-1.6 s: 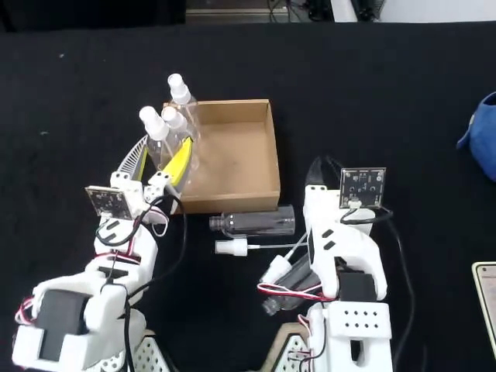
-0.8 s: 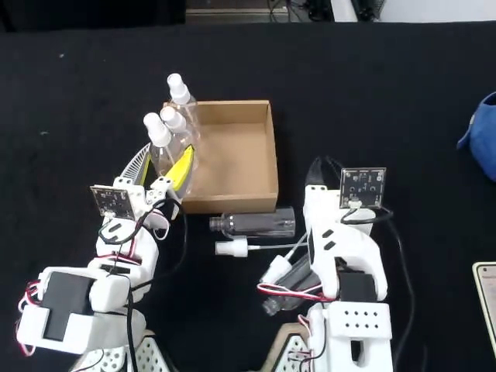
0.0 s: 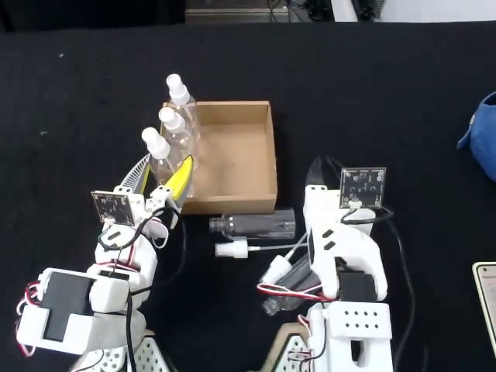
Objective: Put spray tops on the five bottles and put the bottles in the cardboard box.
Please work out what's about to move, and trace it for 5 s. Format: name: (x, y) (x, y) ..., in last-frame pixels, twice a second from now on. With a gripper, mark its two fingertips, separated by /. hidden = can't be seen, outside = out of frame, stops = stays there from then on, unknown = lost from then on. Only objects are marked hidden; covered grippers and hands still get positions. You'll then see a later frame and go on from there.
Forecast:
clear bottle with white spray top: (164, 162) (164, 166) (165, 169) (167, 167) (168, 166) (168, 166) (170, 171) stops
left gripper: (150, 153)/(191, 156) (150, 157)/(191, 159) (151, 159)/(191, 162) (152, 158)/(192, 162) (153, 157)/(193, 163) (153, 157)/(193, 163) (152, 157)/(201, 167) (150, 153)/(205, 164) (144, 142)/(203, 154) (132, 129)/(199, 140) (116, 120)/(193, 130)

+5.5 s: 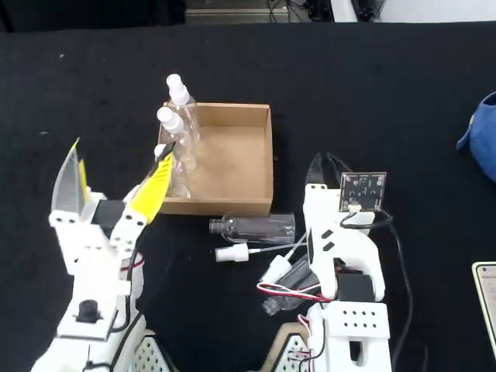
left gripper: (78, 139)/(174, 143) (77, 132)/(174, 139) (87, 125)/(176, 133) (84, 127)/(142, 125) (84, 127)/(129, 122) (102, 120)/(142, 118) stops
right gripper: (320, 153)/(326, 153) (320, 153)/(326, 153) (321, 153)/(327, 153) (320, 153)/(326, 153) (320, 153)/(326, 153) (319, 154)/(325, 154) (312, 152)/(318, 152) (312, 170)/(320, 167) (303, 184)/(317, 174) (293, 224)/(313, 226) (290, 267)/(314, 287)

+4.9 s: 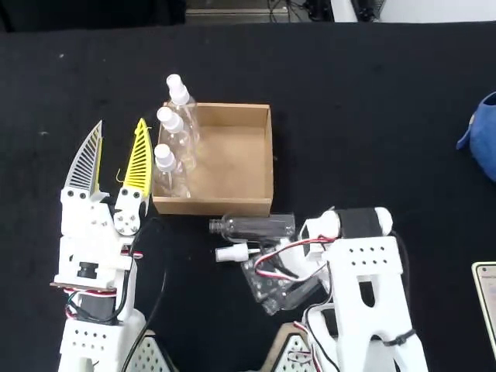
clear plastic bottle: (298, 285) (294, 284) (288, 276) (303, 242) (382, 226) hidden hidden hidden hidden (396, 233) (345, 210)
left gripper: (102, 120)/(142, 118) (102, 120)/(142, 118) (102, 120)/(142, 118) (102, 120)/(142, 118) (102, 120)/(142, 118) (102, 120)/(142, 118) (102, 120)/(142, 118) (102, 120)/(142, 118) (102, 120)/(141, 118) (81, 127)/(113, 121) (0, 164)/(1, 143)
right gripper: (292, 265)/(316, 283) (285, 269)/(306, 294) (281, 262)/(299, 288) (296, 228)/(309, 255) (370, 220)/(398, 223) (400, 229)/(431, 224) (404, 232)/(435, 226) (405, 234)/(436, 227) (396, 237)/(427, 227) (380, 231)/(411, 221) (329, 209)/(361, 200)

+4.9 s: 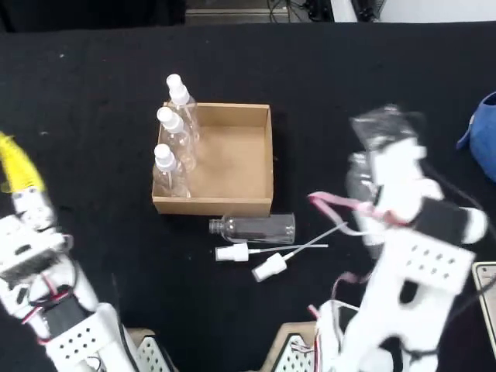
clear plastic bottle: (367, 203) (254, 238) (180, 260) (166, 264) (163, 264) (163, 264) (163, 264) (167, 268) (170, 284) (168, 303) (170, 308)
left gripper: (0, 153)/(0, 132) (0, 207)/(3, 187) (0, 236)/(10, 218) (11, 232)/(33, 218) (48, 236)/(76, 225) (70, 235)/(107, 226) (89, 234)/(136, 230) (115, 241)/(169, 238) (129, 253)/(180, 251) (133, 267)/(177, 268) (137, 263)/(178, 269)
right gripper: (351, 201)/(384, 194) (241, 244)/(266, 225) (168, 272)/(189, 246) (155, 276)/(178, 247) (231, 237)/(260, 213) (286, 209)/(315, 196) (288, 208)/(318, 198) (286, 203)/(315, 195) stops

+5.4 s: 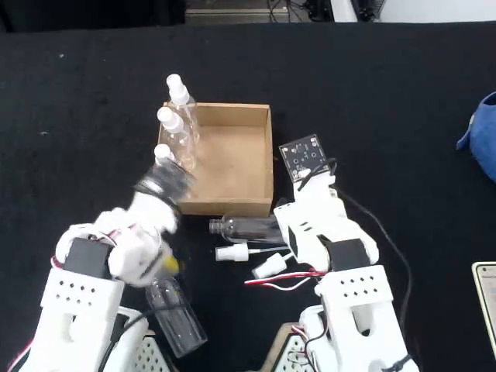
clear plastic bottle: (172, 312) (173, 313) (166, 308) (152, 297) (135, 285) (128, 281) (128, 281) (129, 284) (81, 250) (57, 273) (33, 289)
left gripper: (139, 260)/(180, 270) (158, 291)/(195, 316) (153, 299)/(193, 324) (128, 283)/(171, 296) (93, 255)/(137, 252) (84, 254)/(141, 239) (91, 272)/(149, 256) (100, 278)/(148, 263) (56, 239)/(95, 221) (42, 257)/(81, 244) (33, 271)/(75, 261)
right gripper: (284, 200)/(314, 194) (314, 200)/(342, 196) (335, 198)/(362, 197) (344, 195)/(370, 197) stops

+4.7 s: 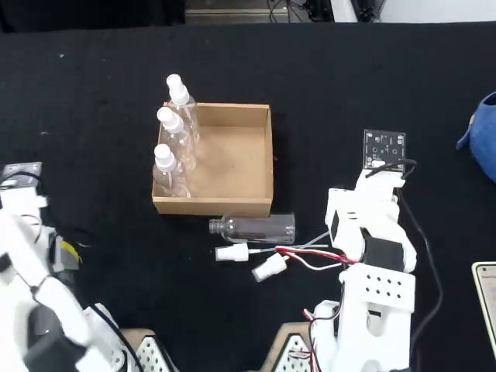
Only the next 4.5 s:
clear plastic bottle: (50, 288) (27, 294) hidden hidden hidden hidden (30, 296) (39, 291) stops
left gripper: (40, 271)/(81, 260) (31, 278)/(73, 269) (37, 297)/(77, 290) (29, 299)/(64, 292) (20, 292)/(52, 285) (21, 287)/(52, 280) (26, 280)/(58, 275) (37, 273)/(76, 271) (37, 276)/(77, 274) (37, 277)/(76, 278)

